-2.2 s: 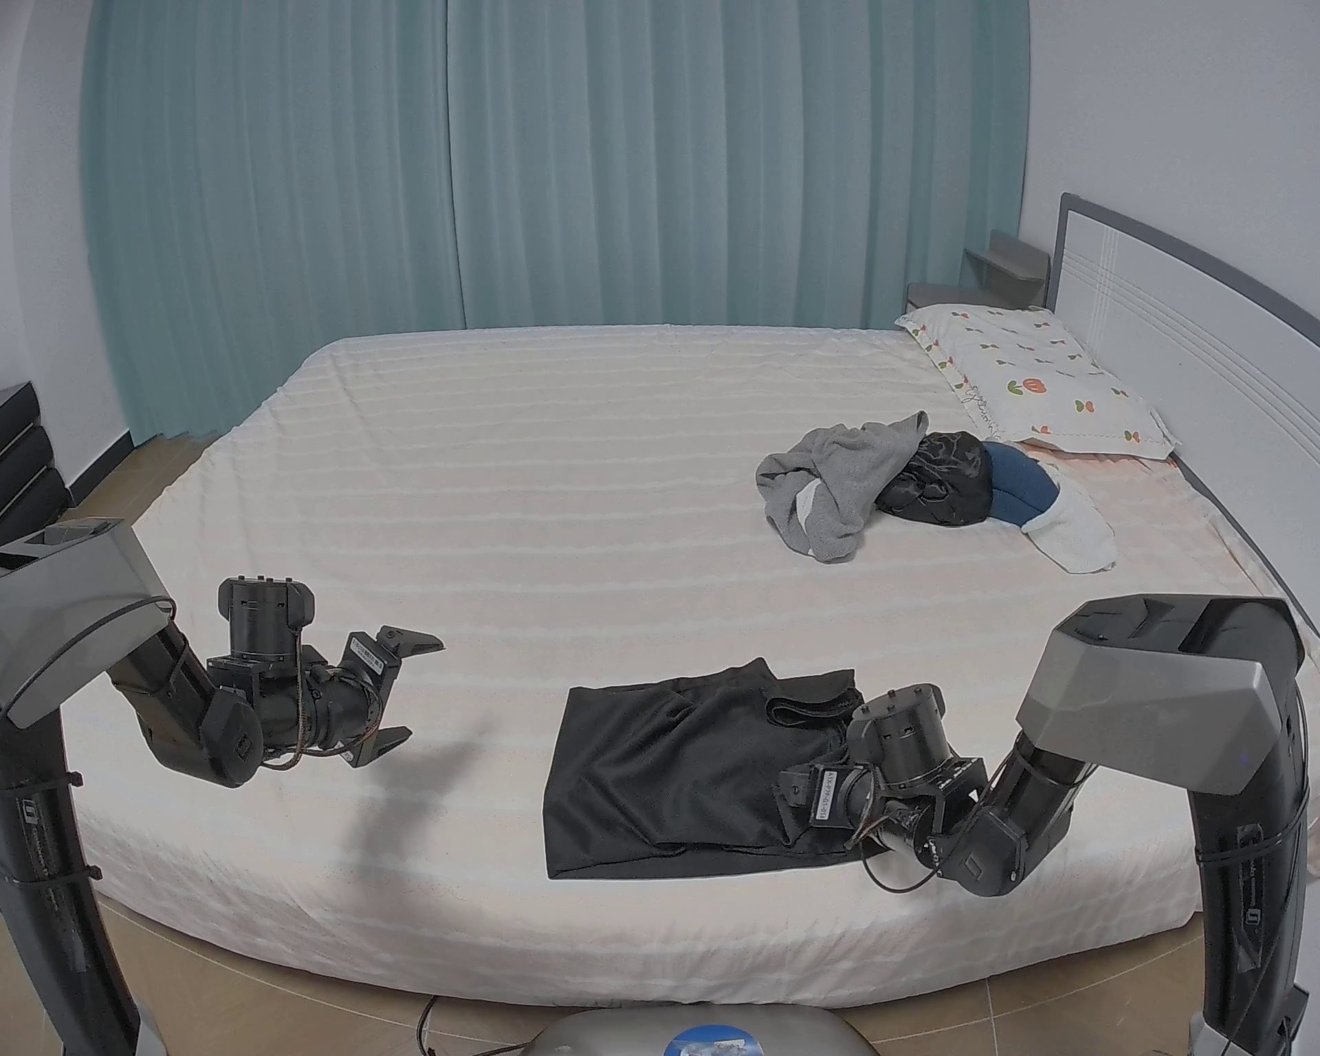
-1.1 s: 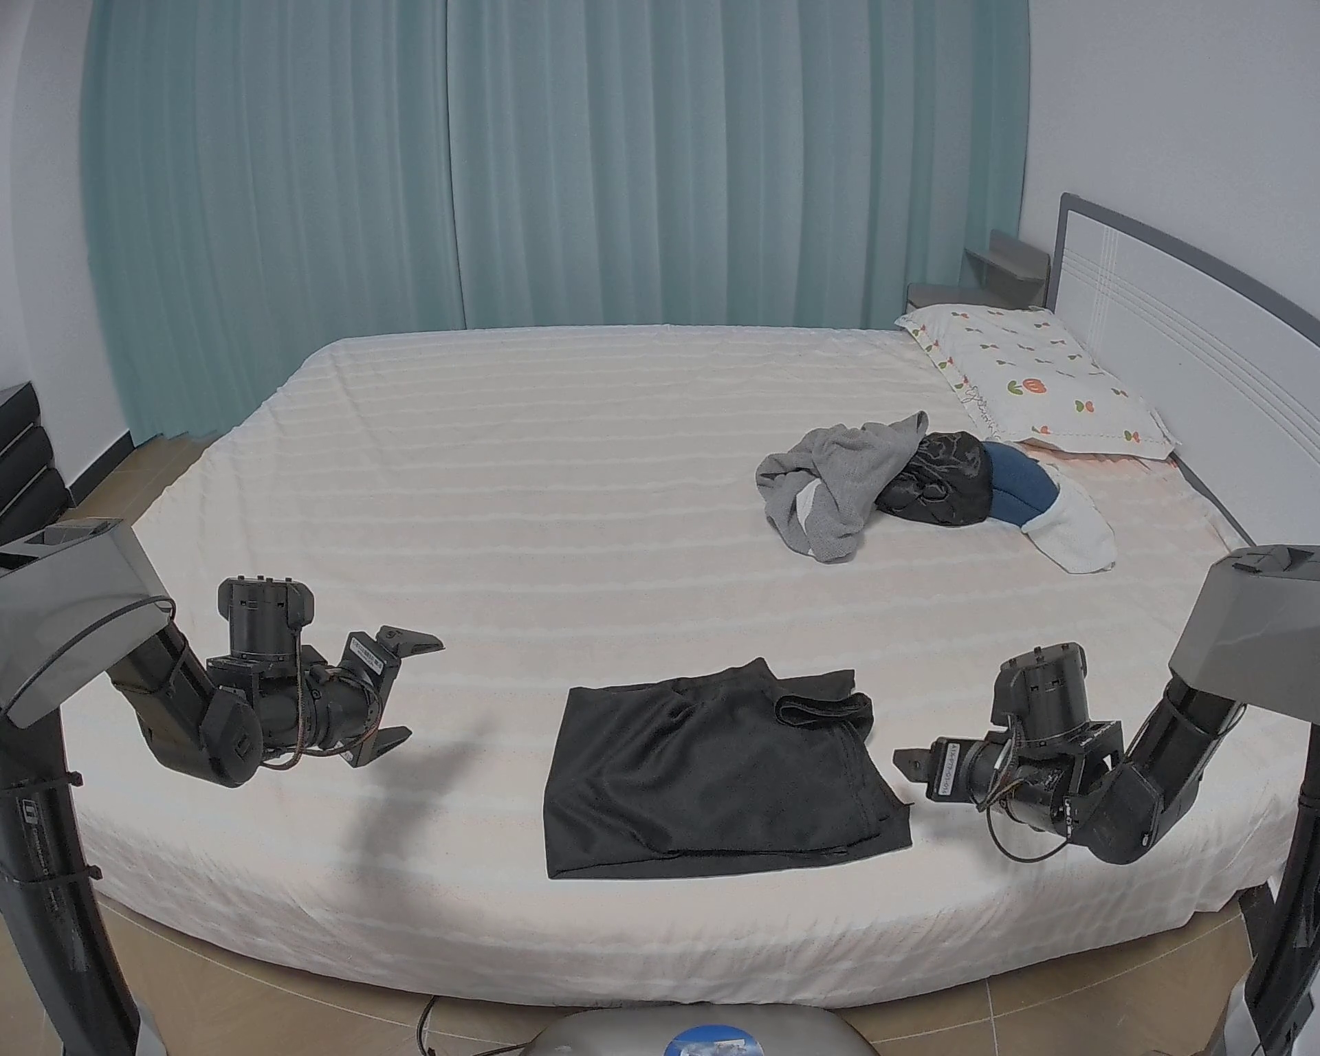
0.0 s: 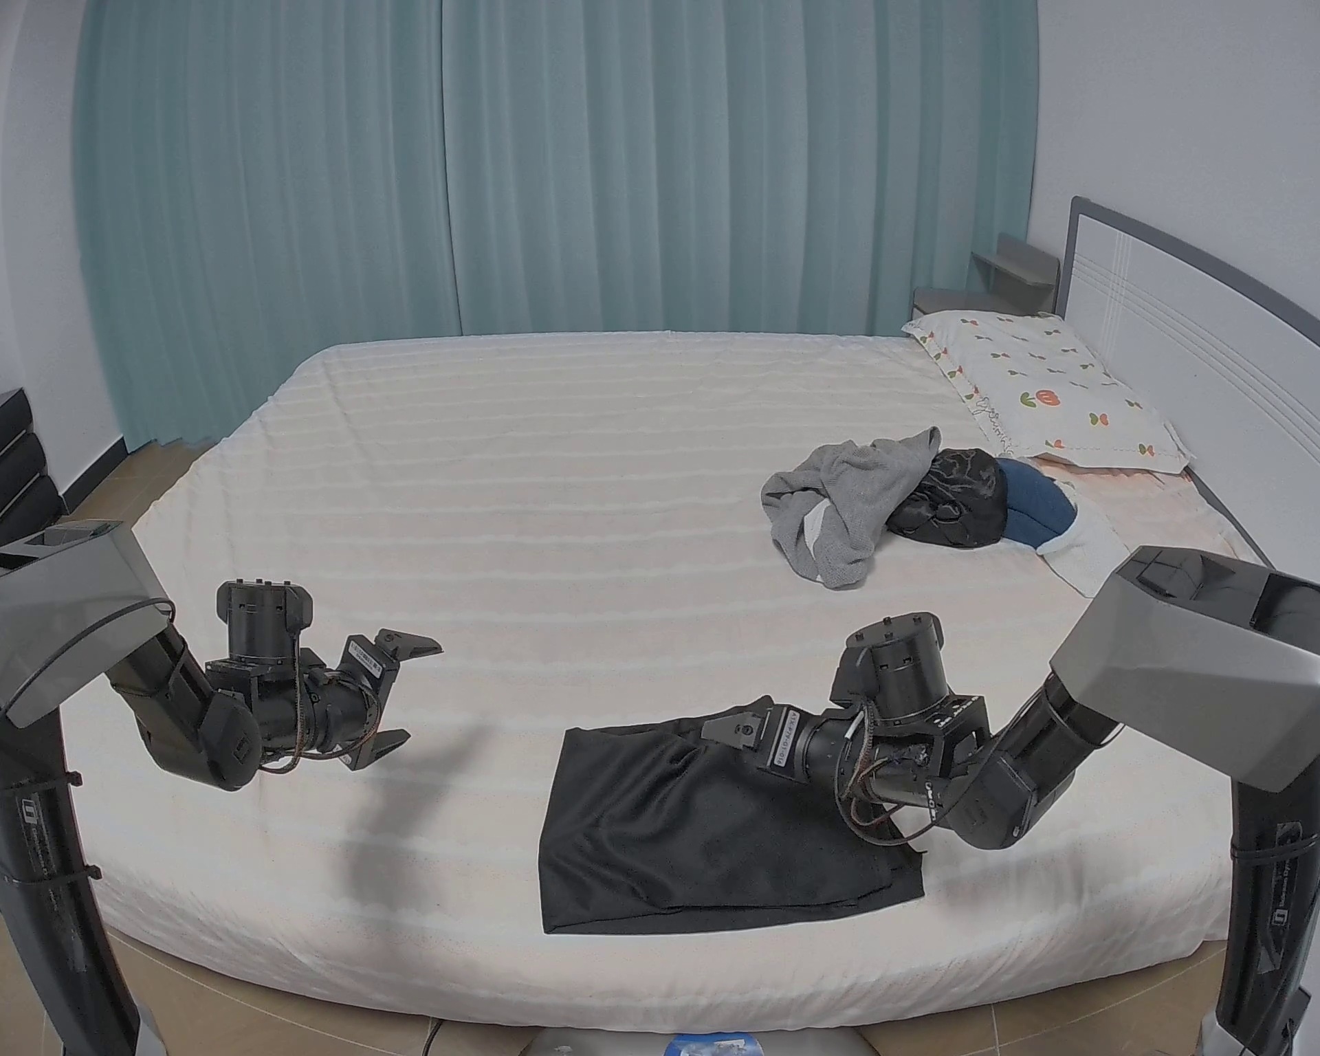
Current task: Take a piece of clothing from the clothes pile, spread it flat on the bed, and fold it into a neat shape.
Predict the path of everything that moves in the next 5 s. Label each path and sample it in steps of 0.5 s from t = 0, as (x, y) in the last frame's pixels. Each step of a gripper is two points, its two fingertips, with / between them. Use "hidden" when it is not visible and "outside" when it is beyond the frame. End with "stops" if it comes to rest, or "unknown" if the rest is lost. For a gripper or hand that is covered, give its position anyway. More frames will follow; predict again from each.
black trousers: (720, 825) (720, 825) (720, 825) (720, 825) (720, 825) (720, 825) (719, 812) (718, 796) (665, 796) (627, 802) (627, 802)
robot's left gripper: (406, 732)/(437, 650) (407, 732)/(437, 649) (407, 731)/(438, 648) (407, 732)/(438, 650) (408, 733)/(439, 651) (408, 733)/(439, 652) (408, 736)/(440, 655) (409, 731)/(440, 649) (418, 731)/(450, 649) (442, 708)/(486, 634) (457, 725)/(514, 664)
robot's right gripper: (712, 716)/(791, 747) (734, 695)/(809, 730) (816, 657)/(881, 701) (785, 647)/(850, 695) (749, 688)/(819, 731) (823, 678)/(889, 726) (841, 671)/(902, 721) (839, 662)/(898, 712) (829, 660)/(885, 713) (788, 669)/(847, 719) (770, 680)/(833, 727)

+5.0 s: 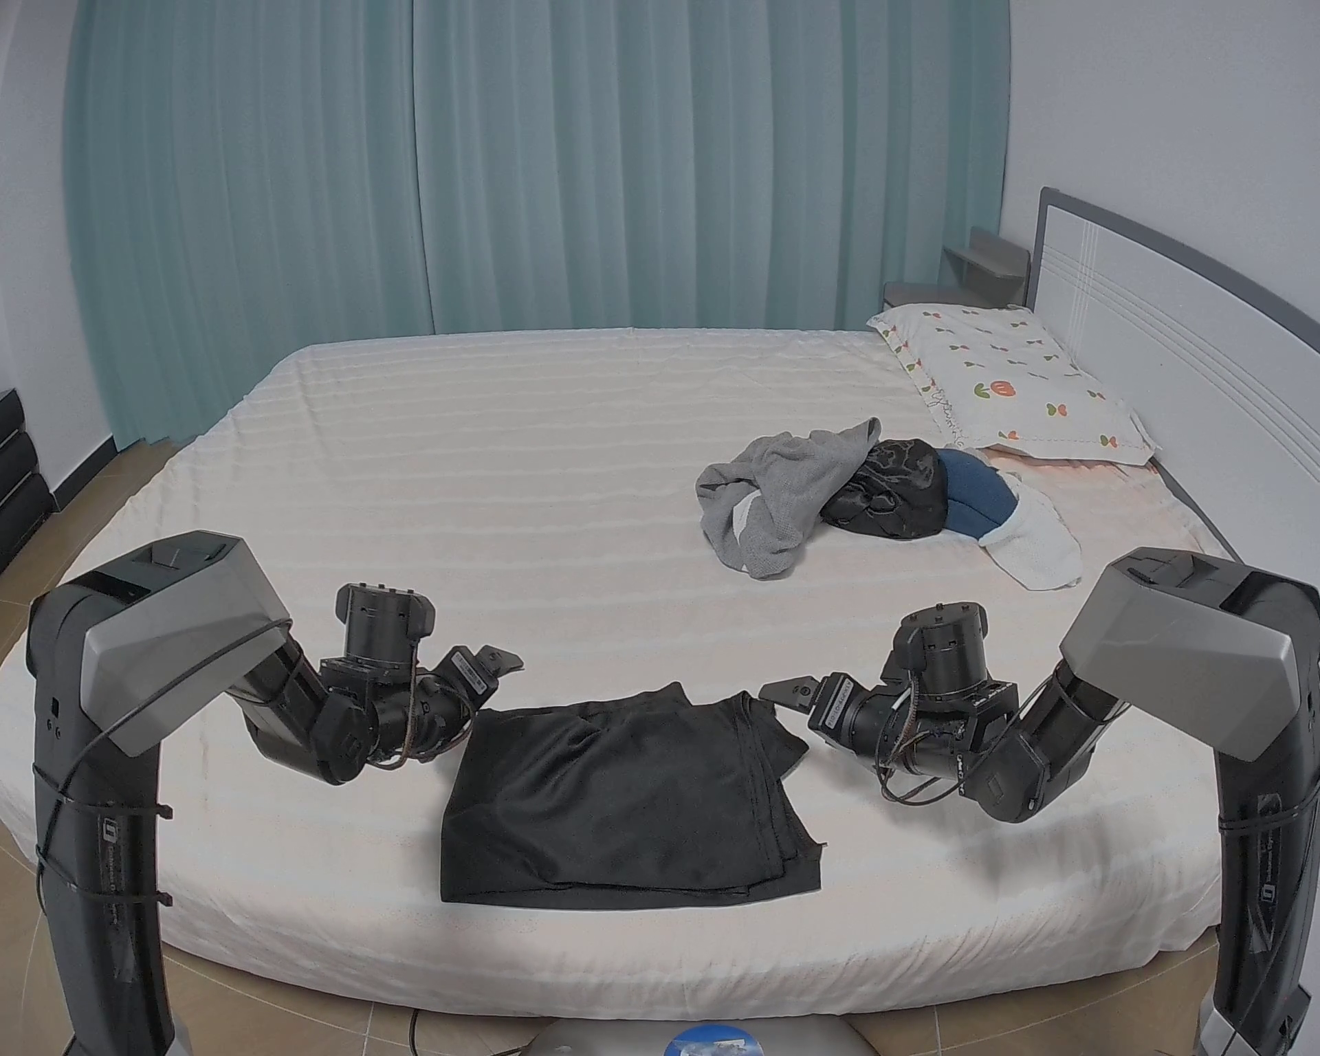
robot's left gripper: (457, 725)/(514, 664) (483, 710)/(492, 701) (472, 712)/(475, 709) (471, 712)/(474, 709) (471, 711)/(474, 708) (470, 711)/(474, 708) (471, 712)/(474, 709) (448, 737)/(498, 681) (433, 726)/(479, 658) (421, 718)/(464, 648) (423, 717)/(466, 647)
robot's right gripper: (770, 680)/(833, 727) (749, 671)/(814, 709) (710, 655)/(779, 689) (691, 673)/(763, 702) (710, 684)/(747, 699) (752, 679)/(756, 681) (782, 675)/(786, 677) (760, 667)/(804, 688) (762, 732)/(829, 765) (731, 787)/(800, 808) (715, 804)/(786, 819)

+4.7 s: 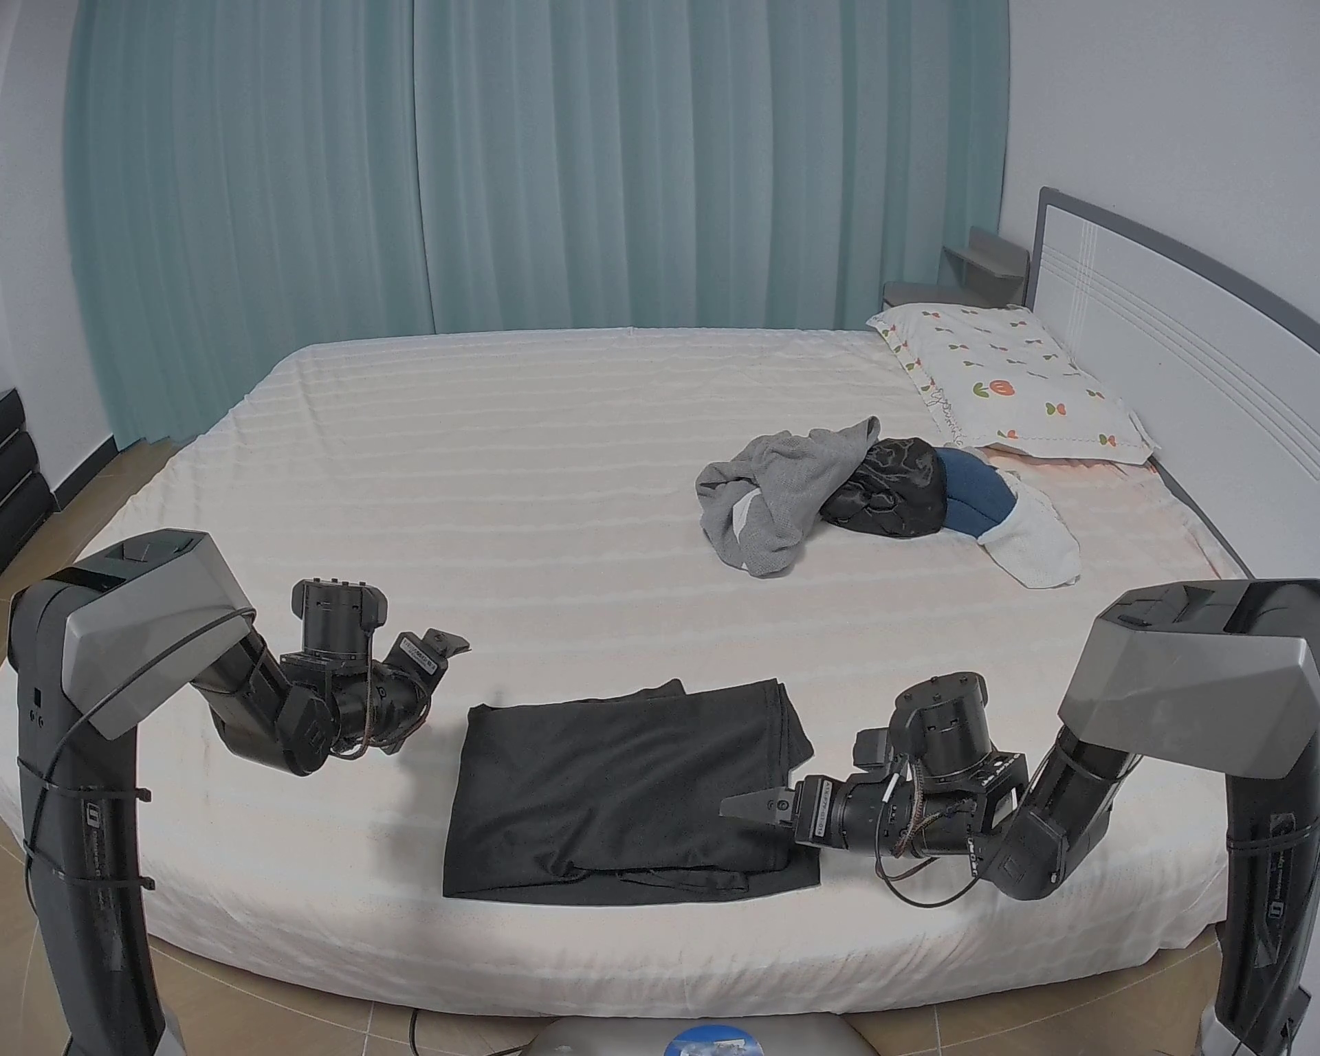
robot's left gripper: (422, 718)/(465, 648) (423, 716)/(466, 647) (422, 715)/(466, 645) (422, 715)/(465, 645) (421, 715)/(464, 644) (421, 715)/(464, 645) (420, 716)/(463, 646) (421, 716)/(464, 646) (421, 716)/(465, 646) (424, 720)/(469, 652) (441, 727)/(494, 664)
robot's right gripper: (726, 794)/(795, 814) (713, 809)/(785, 821) (759, 824)/(763, 824) (779, 825)/(783, 826) (793, 833)/(797, 834) (759, 804)/(834, 812) (755, 670)/(824, 699) (744, 655)/(811, 685) (780, 668)/(783, 669) (795, 654)/(799, 656) (800, 656)/(803, 657)

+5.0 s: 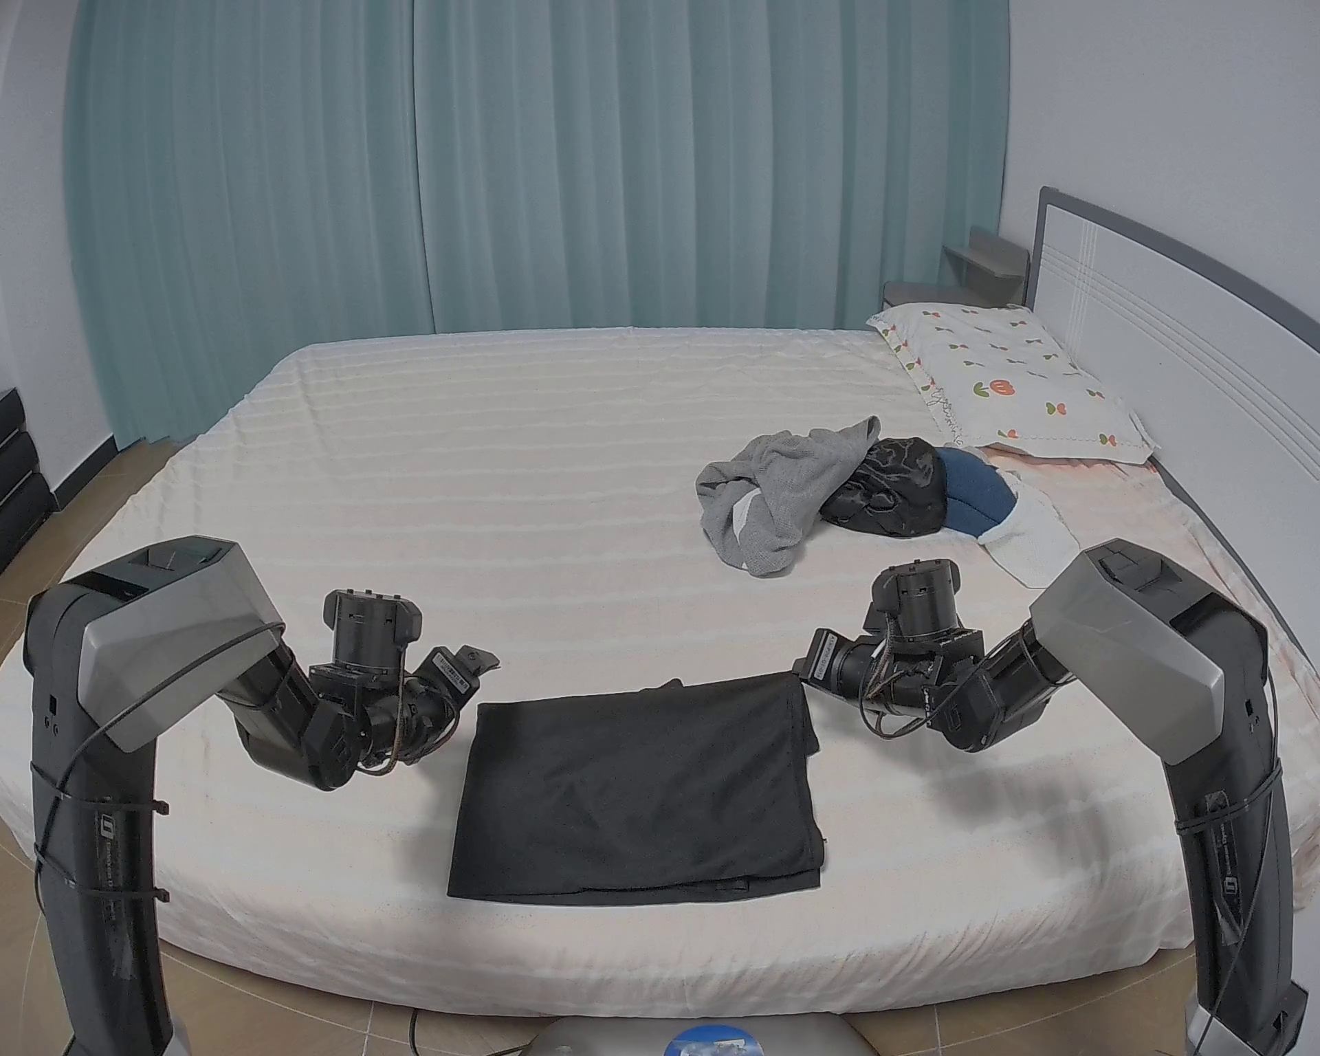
robot's left gripper: (441, 727)/(494, 664) (464, 723)/(518, 665) (485, 699)/(488, 695) (486, 701)/(489, 698) (460, 729)/(515, 669) (436, 729)/(479, 658) (416, 717)/(455, 643) (416, 715)/(455, 641) (417, 716)/(455, 641) (423, 738)/(469, 669) (450, 768)/(510, 720)
robot's right gripper: (800, 656)/(803, 657) (798, 656)/(801, 658) (802, 655)/(805, 657) (801, 664)/(805, 665) (775, 651)/(841, 689) (792, 756)/(858, 794) (758, 795)/(825, 827) (808, 831)/(812, 833) (815, 842)/(819, 843) (797, 812)/(867, 842) (834, 771)/(891, 811)

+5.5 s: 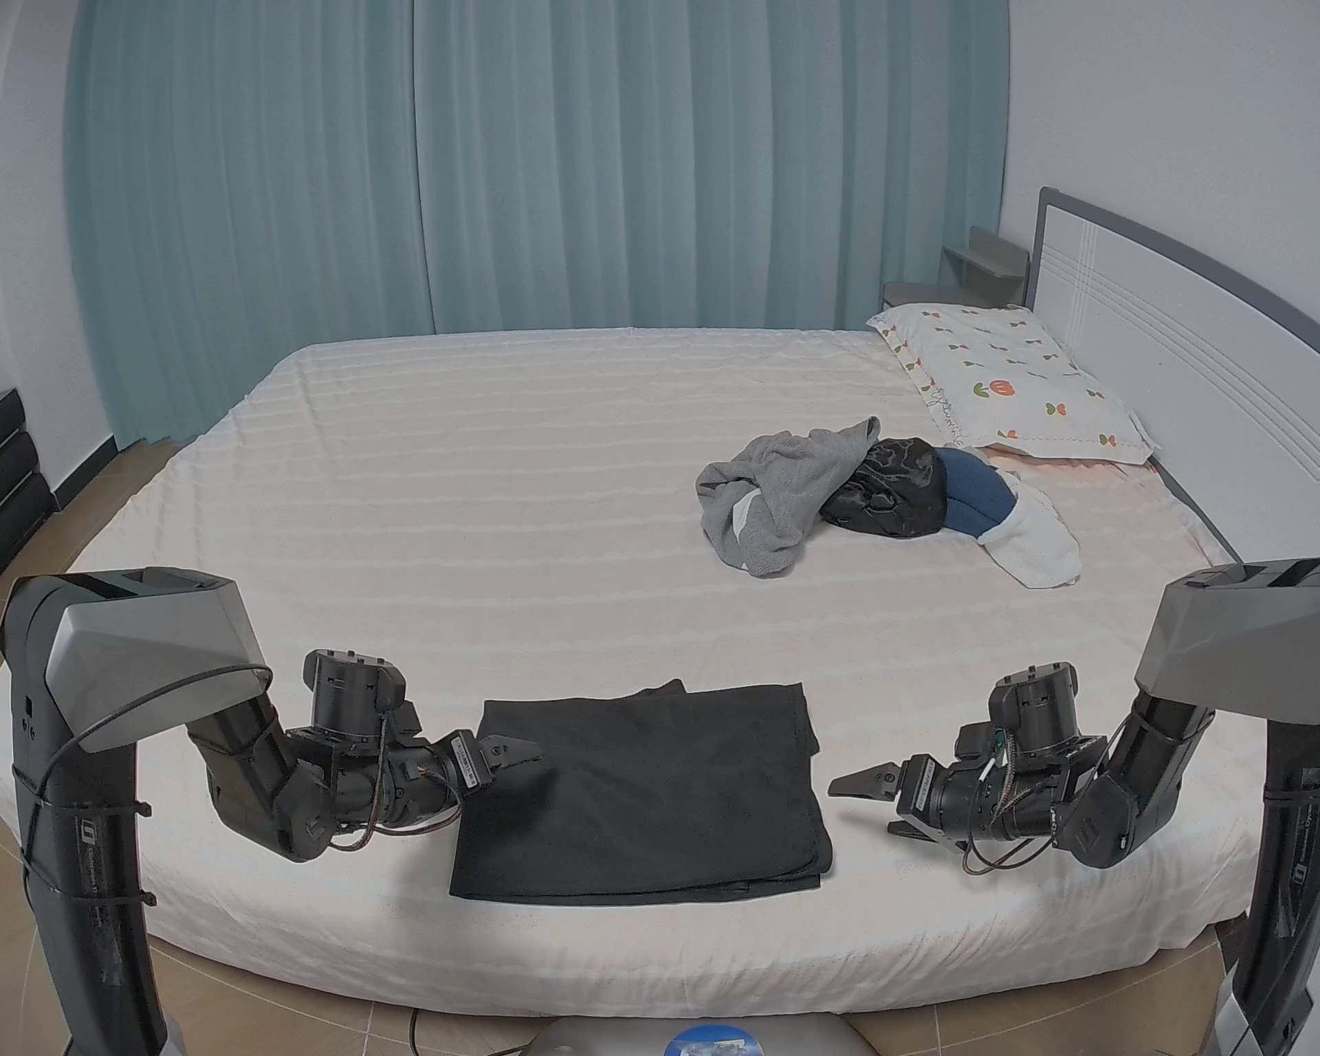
black trousers: (641, 796) (641, 796) (639, 796) (635, 796) (635, 796) (637, 798) (640, 801) (641, 803) (641, 808) (651, 814) (663, 823)
robot's left gripper: (468, 788)/(535, 752) (462, 791)/(531, 755) (492, 779)/(497, 776) (481, 774)/(486, 771) (480, 765)/(485, 762) (478, 766)/(482, 762) (476, 766)/(481, 763) (473, 768)/(478, 765) (470, 778)/(475, 775) (484, 789)/(489, 786) (481, 805)/(504, 792)

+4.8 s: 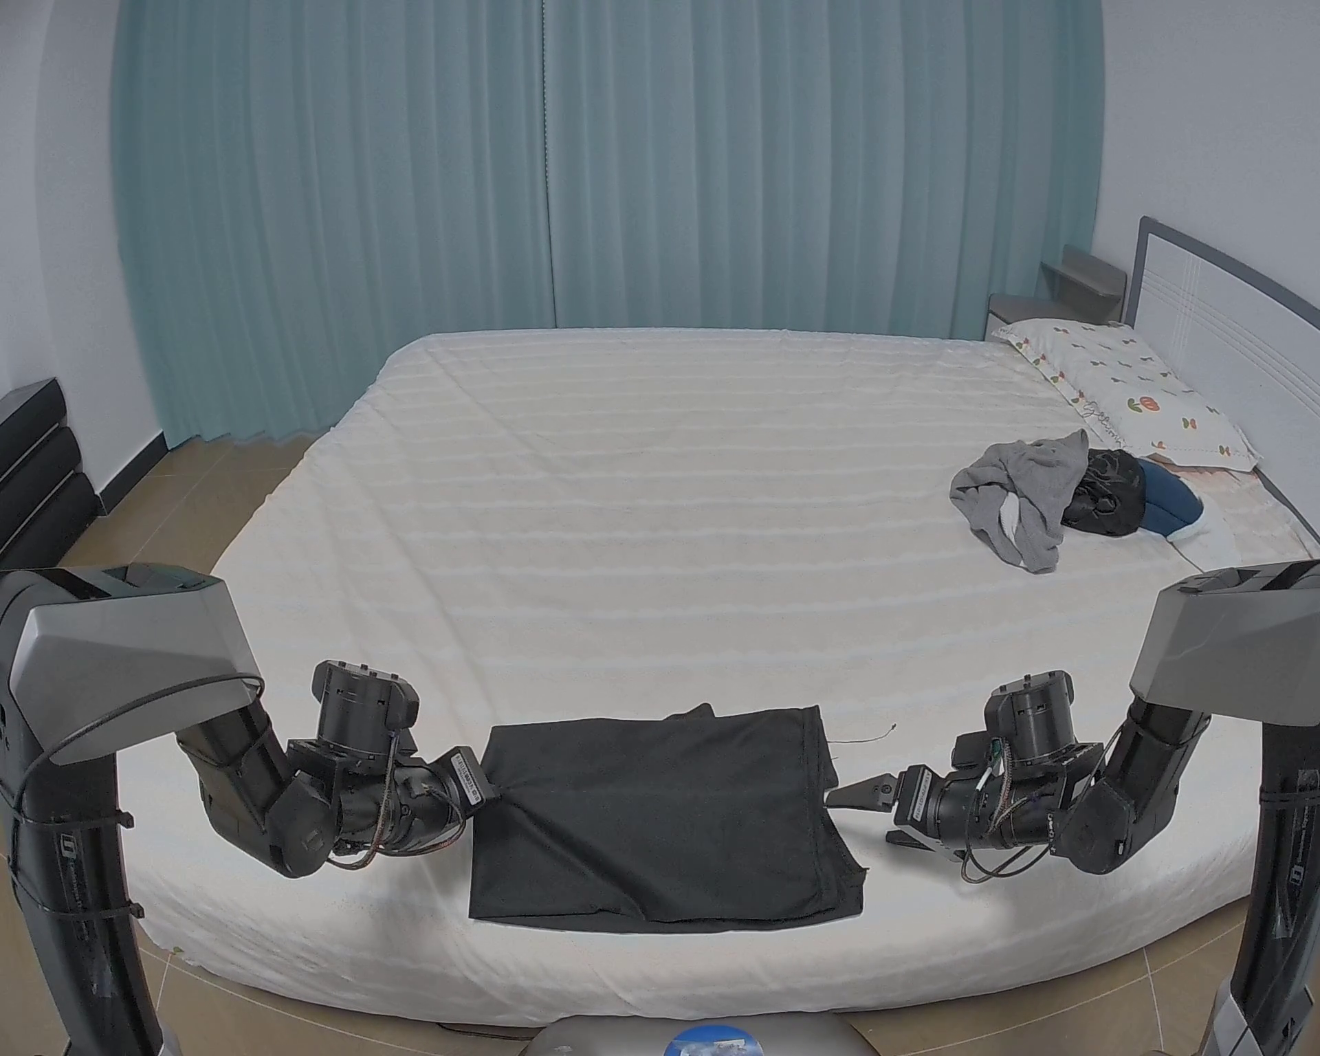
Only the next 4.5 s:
robot's left gripper: (487, 796)/(492, 793) (454, 810)/(526, 766) (437, 807)/(506, 757) (377, 741)/(442, 679) (214, 658)/(283, 595) (51, 722)/(111, 686) outside/(32, 786) outside/(26, 851) outside/(57, 851) (40, 873)/(116, 897)
robot's right gripper: (833, 789)/(891, 826) (832, 790)/(890, 827) (834, 779)/(894, 816) (886, 698)/(953, 738) (1032, 614)/(1111, 631) (1189, 724)/(1264, 712) (1263, 832)/outside (1308, 850)/outside (1298, 831)/outside (1283, 845)/outside

